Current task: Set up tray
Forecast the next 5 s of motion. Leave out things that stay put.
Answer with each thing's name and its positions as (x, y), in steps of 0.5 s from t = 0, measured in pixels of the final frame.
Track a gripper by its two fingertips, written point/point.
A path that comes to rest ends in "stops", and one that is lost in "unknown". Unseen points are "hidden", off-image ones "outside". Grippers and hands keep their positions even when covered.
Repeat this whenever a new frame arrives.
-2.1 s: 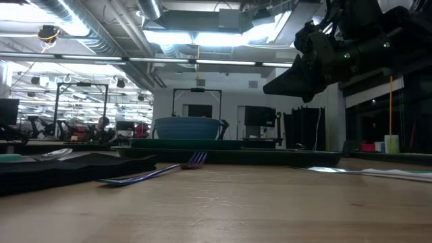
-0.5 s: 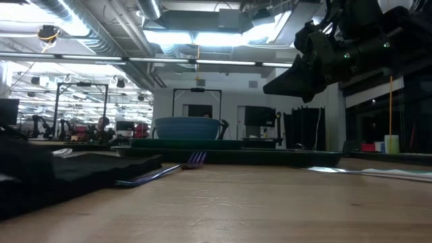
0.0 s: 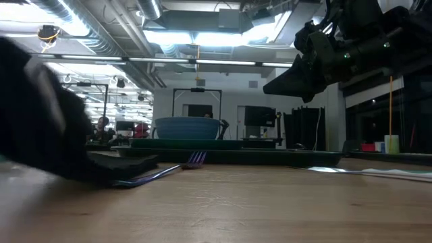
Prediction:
black cloth napkin: (49, 134) (73, 76) (118, 69) (136, 60) (160, 62) (164, 63) (169, 66) (169, 65) (175, 60) stops
robot's left gripper: outside outside outside outside outside outside (176, 6)/(176, 6) (176, 5)/(176, 5) outside stops
robot's right gripper: (264, 90)/(264, 91) (262, 84)/(262, 85) (262, 75)/(261, 77) (250, 42)/(249, 43) (248, 31)/(246, 32) (255, 16)/(245, 23) (227, 26)/(223, 33) (220, 11)/(215, 23) (217, 11)/(216, 22) (212, 1)/(212, 12) (210, 15)/(211, 21)

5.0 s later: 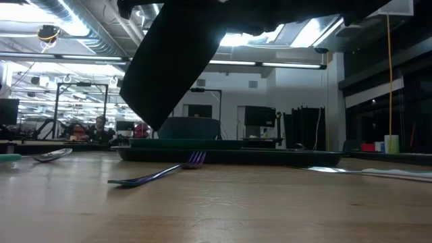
black cloth napkin: (173, 59) (171, 57) (162, 61) (193, 80) (225, 76) (243, 79) (260, 83) (267, 95) (265, 121) (270, 134) (281, 143)
robot's left gripper: outside outside outside outside outside (140, 14)/(140, 14) (140, 28)/(140, 28) (147, 36)/(147, 36) stops
robot's right gripper: (210, 15)/(211, 21) (211, 18)/(211, 18) (213, 23)/(213, 23) (225, 33)/(225, 33) (253, 8)/(253, 8) (270, 28)/(270, 28) (273, 45)/(273, 44) (275, 60)/(274, 60) (270, 99)/(269, 99) (275, 120)/(274, 120) (289, 136)/(288, 135)

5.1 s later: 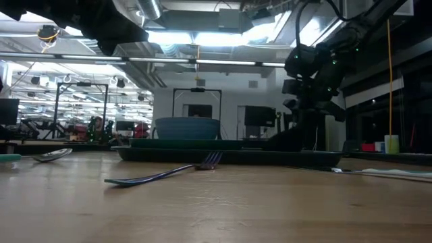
robot's left gripper: (148, 37)/(148, 37) (148, 37)/(148, 37) (148, 37)/(148, 37) (148, 37)/(148, 37) (148, 37)/(148, 37) (145, 31)/(145, 31) (137, 39)/(137, 38) (137, 39)/(137, 38) (138, 66)/(138, 66) (172, 79)/(172, 79) (196, 101)/(196, 101)
robot's right gripper: (292, 140)/(291, 139) (292, 143)/(291, 142) (293, 143)/(289, 142) (293, 139)/(287, 138) (293, 123)/(288, 124) (280, 97)/(280, 97) (284, 77)/(284, 77) (295, 56)/(295, 56) (282, 78)/(282, 78) (286, 85)/(286, 85) (282, 72)/(282, 73)

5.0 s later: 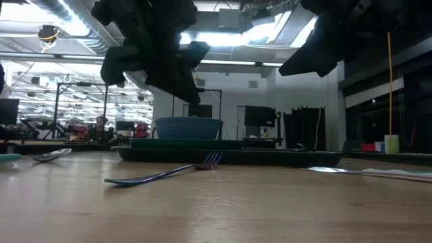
robot's left gripper: (196, 101)/(196, 101) (209, 99)/(207, 100) (212, 94)/(200, 101) (206, 134)/(191, 143) (206, 137)/(189, 146) (207, 154)/(190, 163) (195, 159)/(180, 166) (173, 169)/(159, 174) (165, 169)/(153, 172) (180, 144)/(177, 140) (189, 142)/(191, 139)

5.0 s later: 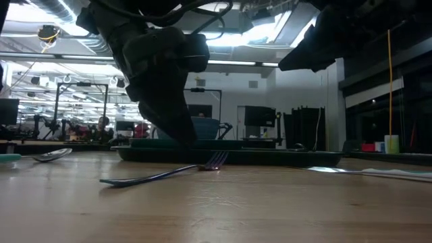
iridescent purple fork: (170, 172) (170, 172) (172, 172) (160, 169) (166, 168) (169, 135) (173, 101) (176, 68) (196, 42) (198, 39) (198, 39)
robot's left gripper: (189, 142)/(191, 139) (186, 148)/(188, 146) (182, 170)/(185, 170) (160, 179)/(159, 180) (159, 179)/(159, 180) (159, 141)/(159, 141) (168, 87)/(168, 87) (180, 66)/(180, 66) (200, 34)/(200, 33) (200, 39)/(200, 39) (199, 42)/(199, 42)
robot's right gripper: (283, 66)/(281, 67) (283, 66)/(281, 67) (282, 65)/(281, 66) (282, 65)/(281, 66) (282, 65)/(281, 66) (282, 65)/(281, 66) (284, 68)/(282, 69) (271, 61)/(271, 62) (243, 24)/(243, 25) (228, 26)/(228, 27) (208, 36)/(211, 39)

